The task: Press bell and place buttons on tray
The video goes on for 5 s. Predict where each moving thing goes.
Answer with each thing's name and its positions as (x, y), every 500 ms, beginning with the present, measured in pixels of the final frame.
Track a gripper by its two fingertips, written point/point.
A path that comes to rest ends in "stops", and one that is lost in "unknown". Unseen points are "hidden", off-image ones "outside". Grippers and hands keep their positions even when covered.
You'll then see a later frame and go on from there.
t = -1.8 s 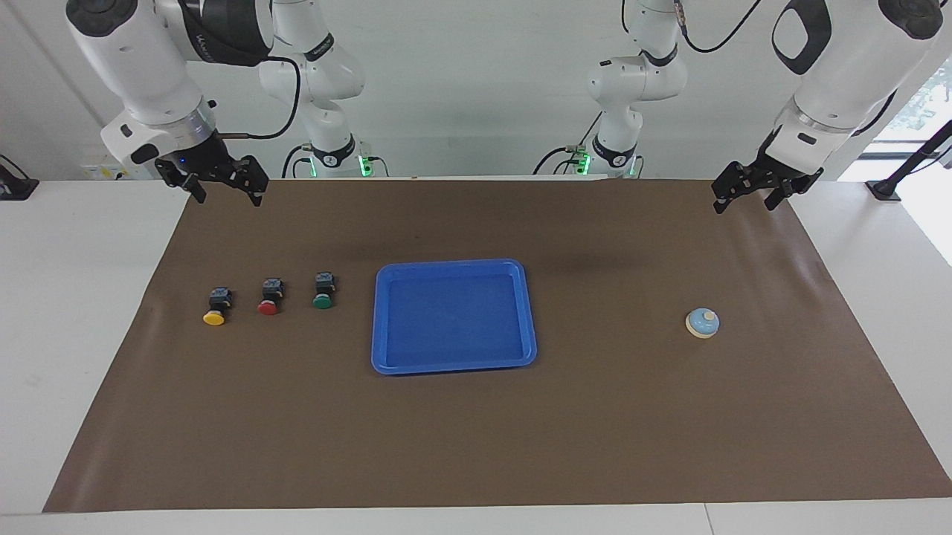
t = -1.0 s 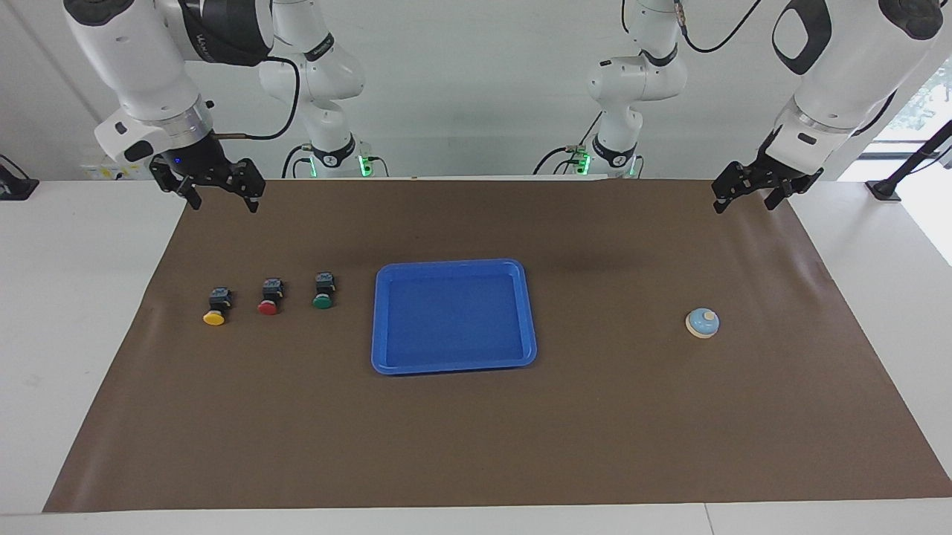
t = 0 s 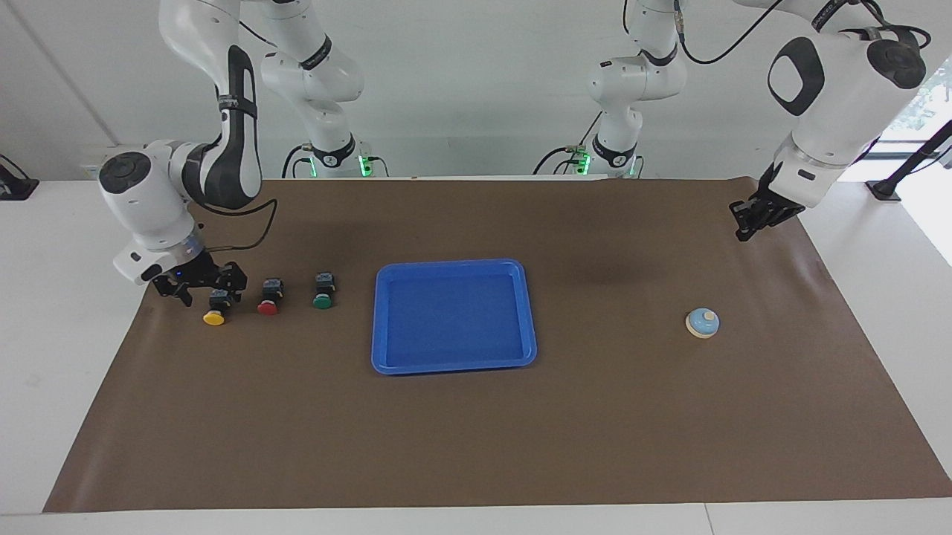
yellow push button: (217, 306) (217, 306) (217, 306) (217, 306) (217, 306) (217, 306) (217, 306) (224, 298) (293, 291) (347, 308) (399, 324)
robot's left gripper: (746, 236)/(747, 236) (737, 275)/(737, 275) (715, 295)/(716, 295) (714, 309)/(715, 309) (711, 313)/(712, 313) (721, 294)/(722, 294) (721, 229)/(754, 226) (719, 203)/(765, 199) stops
robot's right gripper: (189, 303)/(235, 299) (190, 298)/(234, 296) (195, 295)/(238, 293) (192, 295)/(235, 293) (193, 295)/(235, 293) (193, 299)/(235, 298) (202, 308)/(236, 307) (218, 298)/(237, 297) (293, 289)/(313, 289) (389, 315)/(408, 316) (389, 322)/(412, 323)

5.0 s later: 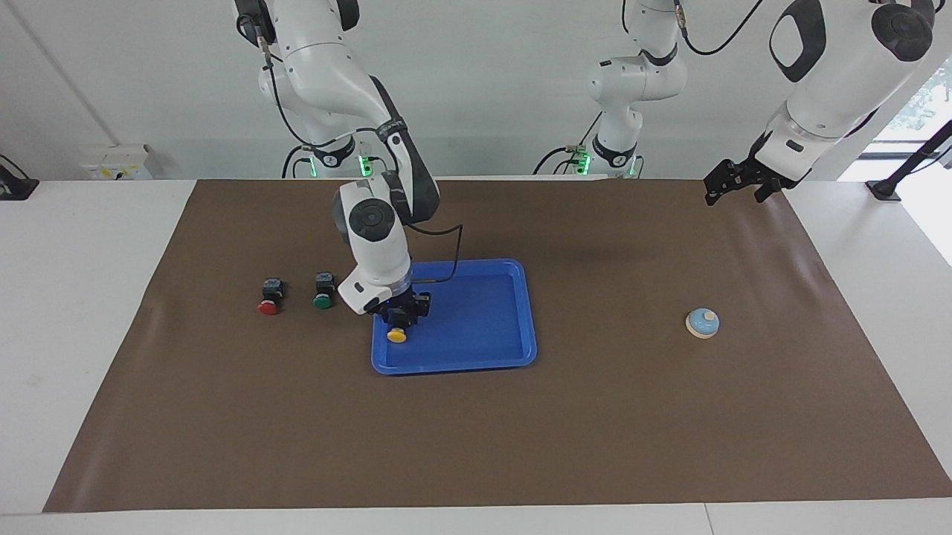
red push button: (271, 297) (271, 297) (271, 297) (271, 297) (271, 297) (272, 295) (288, 289) (369, 290) (422, 310) (434, 322) (434, 324)
robot's right gripper: (387, 320)/(414, 321) (333, 292)/(377, 291) (255, 292)/(298, 291) (251, 291)/(291, 292) (256, 290)/(294, 292) (266, 293)/(283, 293) (277, 281)/(295, 281) (359, 280)/(378, 280) (420, 307)/(438, 307) (423, 316)/(446, 316) (393, 293)/(436, 295)

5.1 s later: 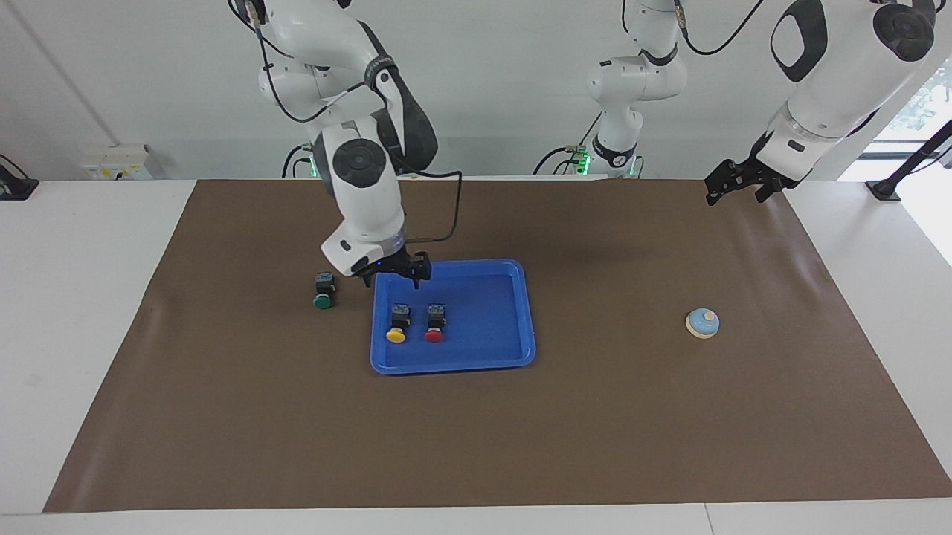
green push button: (324, 291) (324, 291) (324, 291) (324, 291) (322, 293) (344, 287) (415, 289) (468, 313) stops
robot's right gripper: (369, 283)/(414, 286) (286, 290)/(328, 291) (296, 286)/(336, 286) (301, 285)/(340, 285) (313, 288)/(333, 288) (322, 283)/(341, 282) (413, 280)/(432, 279) (460, 311)/(478, 310) (446, 307)/(485, 305) (371, 232)/(421, 235) (249, 199)/(304, 199)

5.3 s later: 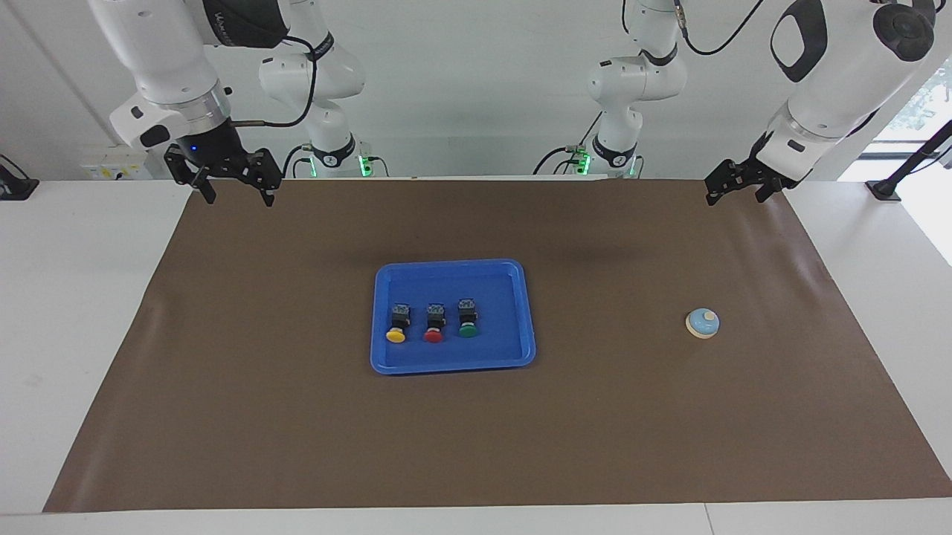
robot's left gripper: (715, 199)/(761, 196) (715, 199)/(761, 196) (715, 199)/(761, 196) (715, 199)/(761, 196) (715, 199)/(761, 196) (715, 199)/(761, 196) (715, 199)/(761, 196) (715, 199)/(761, 196) (718, 208)/(755, 204) (726, 262)/(726, 261) (722, 305)/(722, 305)

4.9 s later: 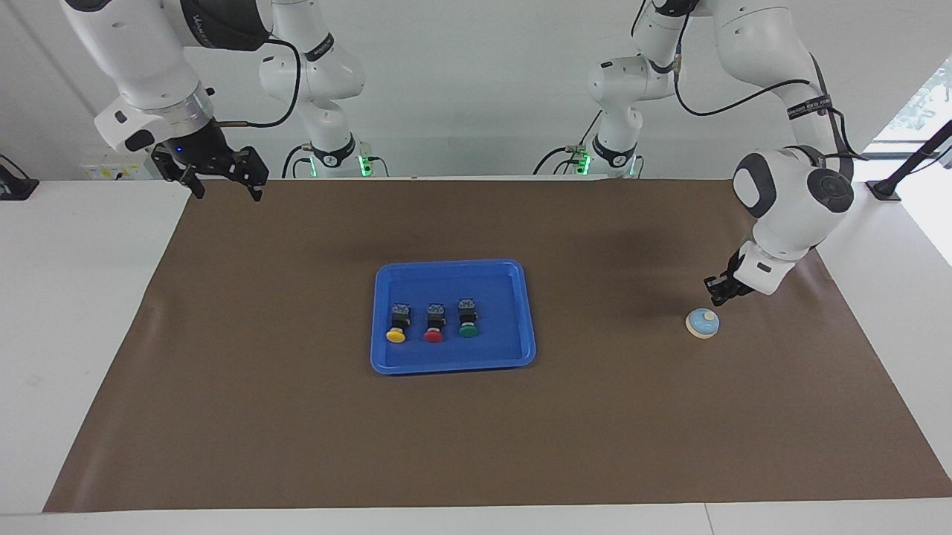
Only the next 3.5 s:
robot's left gripper: (722, 301)/(722, 301) (717, 315)/(717, 315) (719, 299)/(730, 297) (710, 230)/(753, 226) (711, 219)/(756, 215) (715, 220)/(759, 217) (716, 215)/(762, 211) (717, 211)/(764, 207)

